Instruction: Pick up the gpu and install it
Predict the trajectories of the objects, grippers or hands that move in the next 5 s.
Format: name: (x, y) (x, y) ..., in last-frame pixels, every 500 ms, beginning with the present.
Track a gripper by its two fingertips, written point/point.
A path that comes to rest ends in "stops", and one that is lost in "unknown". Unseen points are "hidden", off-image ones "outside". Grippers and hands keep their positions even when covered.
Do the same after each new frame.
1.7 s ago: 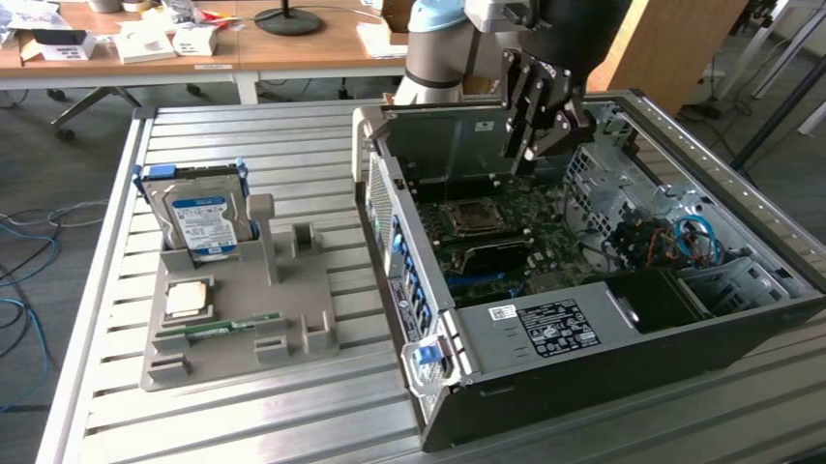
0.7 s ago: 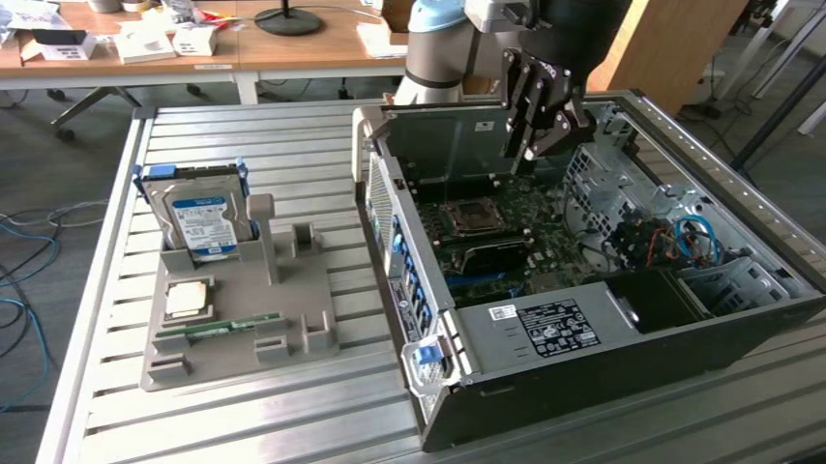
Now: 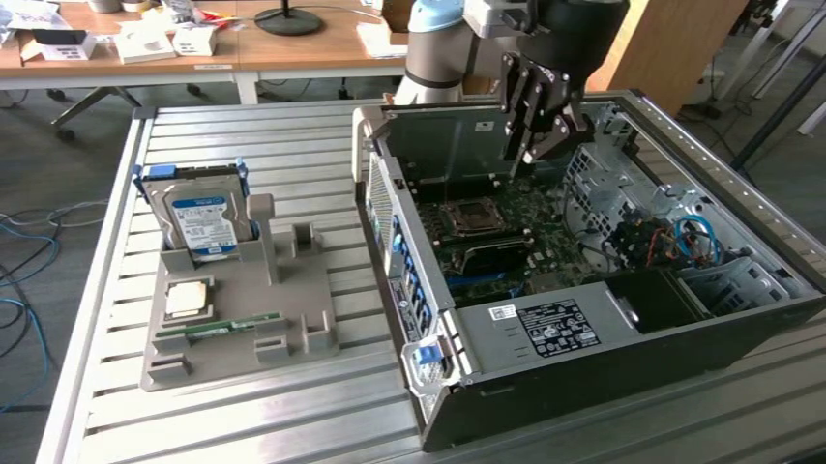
gripper: (510, 160)/(519, 175) (507, 166)/(517, 182) (505, 173)/(514, 188) (503, 180)/(512, 195) (503, 181)/(512, 197) (502, 184)/(511, 199) (500, 190)/(508, 205) (498, 196)/(506, 211) stops

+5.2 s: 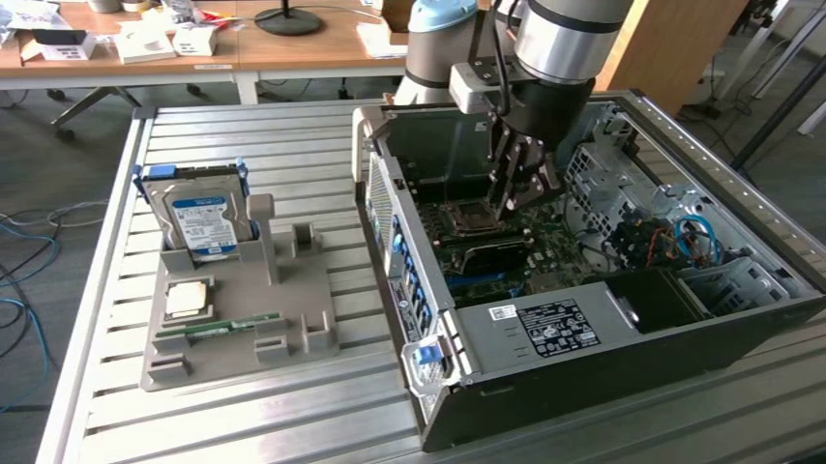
gripper: (496, 202)/(504, 217) (497, 203)/(504, 216) (500, 209)/(500, 210) (500, 209)/(500, 210) (500, 210)/(500, 210) (499, 214)/(499, 214) (497, 219)/(497, 219) (495, 224)/(495, 225) (493, 229)/(493, 230) (493, 230)/(493, 230) (483, 231)/(483, 231)

